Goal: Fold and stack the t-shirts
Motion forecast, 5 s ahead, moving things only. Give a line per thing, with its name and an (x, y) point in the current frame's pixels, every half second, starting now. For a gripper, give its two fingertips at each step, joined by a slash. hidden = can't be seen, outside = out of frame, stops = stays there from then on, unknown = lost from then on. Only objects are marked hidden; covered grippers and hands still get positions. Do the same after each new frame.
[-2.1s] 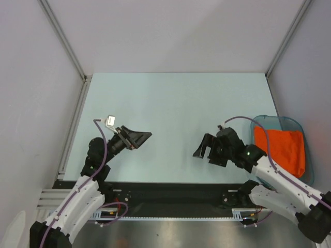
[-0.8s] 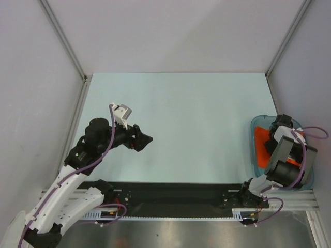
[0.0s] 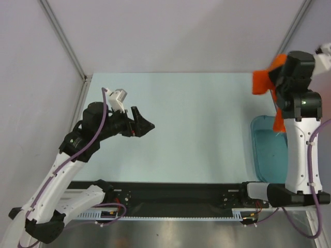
orange t-shirt: (275, 89) (168, 134) (160, 137) (160, 137) (160, 137) (142, 107) (118, 67) (134, 94) (154, 137) stops
robot's left gripper: (140, 124)/(154, 125) (109, 127)/(126, 124) (131, 119)/(145, 115) (134, 103)/(145, 100) (138, 110)/(144, 108) (134, 86)/(134, 86) (79, 29)/(79, 29) (173, 130)/(173, 130) (177, 129)/(189, 136) (116, 124)/(128, 119) (122, 137)/(133, 132)
robot's right gripper: (278, 70)/(278, 70) (180, 147)/(193, 146) (184, 127)/(196, 129) (176, 107)/(186, 110) (175, 104)/(179, 106) (168, 84)/(168, 84) (146, 40)/(146, 40) (203, 104)/(209, 108) (206, 124)/(216, 127) (181, 143)/(191, 144) (181, 132)/(191, 134)

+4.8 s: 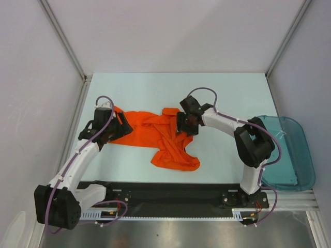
orange t-shirt: (156, 136) (156, 136) (162, 134) (164, 133) stops
robot's left gripper: (120, 134)/(132, 129) (122, 138)/(133, 132) (110, 124)/(121, 118) (105, 123)/(109, 121) (105, 119)/(109, 118) (106, 122)/(110, 121) (105, 120)/(107, 119) (101, 118)/(109, 116) (104, 110)/(115, 107) (111, 111)/(117, 109) (117, 106)/(117, 106)
robot's right gripper: (177, 134)/(187, 135) (192, 131)/(193, 131) (217, 106)/(224, 108) (207, 128)/(217, 130) (204, 141)/(213, 143) (201, 141)/(210, 143) (200, 141)/(208, 143) (198, 139)/(207, 142) (204, 116)/(214, 121) (205, 113)/(214, 117) (207, 115)/(207, 115)

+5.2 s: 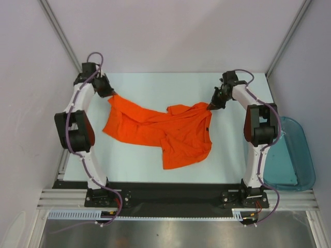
orange t-shirt: (164, 131) (153, 72) (158, 98) (176, 117) (179, 116) stops
robot's left gripper: (115, 93)/(115, 93) (75, 50)/(75, 50) (57, 35)/(57, 35) (109, 76)/(116, 73) (100, 101)/(108, 96) (112, 137)/(119, 133) (112, 139)/(118, 135) (114, 137)/(118, 134) (114, 137)/(119, 134) (117, 136)/(117, 136) (119, 139)/(119, 139)
robot's right gripper: (208, 109)/(208, 109) (235, 72)/(235, 72) (253, 57)/(253, 57) (223, 79)/(227, 81) (222, 101)/(229, 105) (208, 148)/(217, 152) (207, 154)/(216, 159) (209, 157)/(218, 162) (210, 160)/(219, 166) (210, 161)/(219, 167) (210, 164)/(216, 170)

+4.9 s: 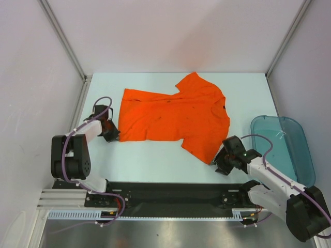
orange t-shirt: (179, 116) (179, 116) (179, 116) (178, 110) (173, 98) (160, 112) (164, 143) (176, 140) (175, 136) (174, 139) (173, 142)
robot's left gripper: (119, 139)/(119, 139) (118, 138)/(118, 138) (118, 138)/(118, 138) (116, 129)/(116, 129) (96, 78)/(96, 78) (35, 62)/(35, 62) (105, 63)/(105, 63) (129, 93)/(129, 93) (126, 88)/(126, 88) (121, 99)/(121, 99) (119, 108)/(119, 108)
robot's right gripper: (210, 164)/(216, 170) (207, 159)/(212, 164) (206, 159)/(209, 162) (215, 149)/(215, 149) (241, 89)/(241, 89) (324, 88)/(324, 88) (253, 81)/(253, 81) (231, 98)/(231, 98) (225, 96)/(225, 96) (226, 111)/(226, 111) (224, 128)/(224, 128)

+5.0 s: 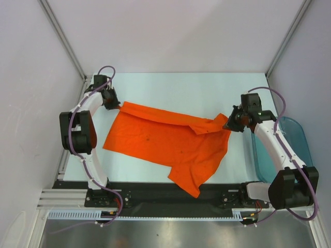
robot's left gripper: (119, 107)/(119, 107) (119, 111)/(119, 111) (118, 112)/(118, 112) (114, 114)/(120, 112) (121, 104)/(126, 102) (126, 109)/(131, 106) (124, 110)/(130, 107) (161, 130)/(165, 130) (180, 142)/(185, 141) (188, 141)/(190, 140) (189, 142)/(192, 140)
robot's right gripper: (225, 127)/(225, 127) (223, 134)/(223, 134) (222, 138)/(222, 138) (221, 139)/(230, 145) (225, 121)/(231, 126) (226, 124)/(230, 127) (228, 123)/(235, 127) (222, 124)/(230, 127) (210, 145)/(214, 147) stops

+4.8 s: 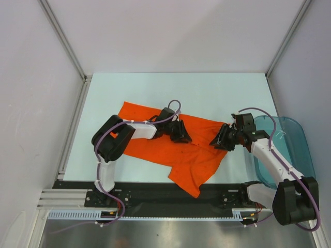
robot's left gripper: (189, 142)/(192, 141) (191, 142)/(194, 141) (192, 142)/(193, 142) (192, 142)/(192, 142) (191, 142)/(192, 142) (188, 141)/(188, 140) (187, 143)/(187, 143) (178, 144)/(183, 142) (139, 101)/(148, 100) (117, 105)/(125, 103) (121, 105)/(128, 103)
robot's right gripper: (210, 144)/(215, 147) (210, 146)/(214, 149) (214, 148)/(218, 150) (214, 150)/(218, 153) (214, 151)/(214, 151) (214, 152)/(214, 152) (214, 155)/(214, 155) (215, 152)/(220, 156) (221, 124)/(231, 131) (226, 126)/(232, 129) (228, 126)/(235, 130)

